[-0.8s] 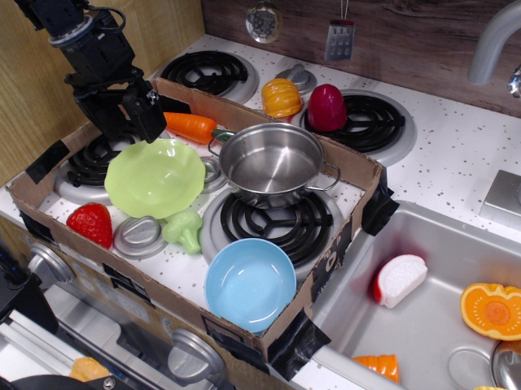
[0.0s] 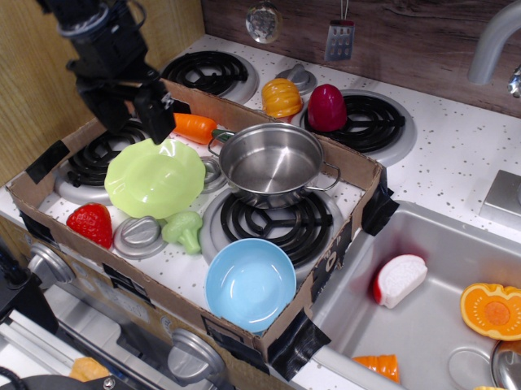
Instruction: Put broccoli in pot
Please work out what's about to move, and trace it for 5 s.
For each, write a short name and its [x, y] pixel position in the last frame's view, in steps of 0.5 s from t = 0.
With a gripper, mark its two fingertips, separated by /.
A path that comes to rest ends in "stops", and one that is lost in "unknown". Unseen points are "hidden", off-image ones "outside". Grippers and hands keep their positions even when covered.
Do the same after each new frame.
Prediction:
green toy broccoli: [184, 231] [184, 231] [184, 231] [184, 231] [185, 238] [173, 235] [147, 184] [175, 153] [208, 131] [256, 145] [288, 163]
black robot gripper: [116, 132]/[160, 143] [114, 160]/[166, 177] [126, 194]/[180, 211] [140, 223]/[194, 237] [157, 242]/[208, 253] [155, 240]/[199, 250] [130, 188]/[172, 200] [158, 157]/[199, 167] [191, 136]/[231, 145] [220, 131]/[265, 139] [234, 129]/[282, 136]

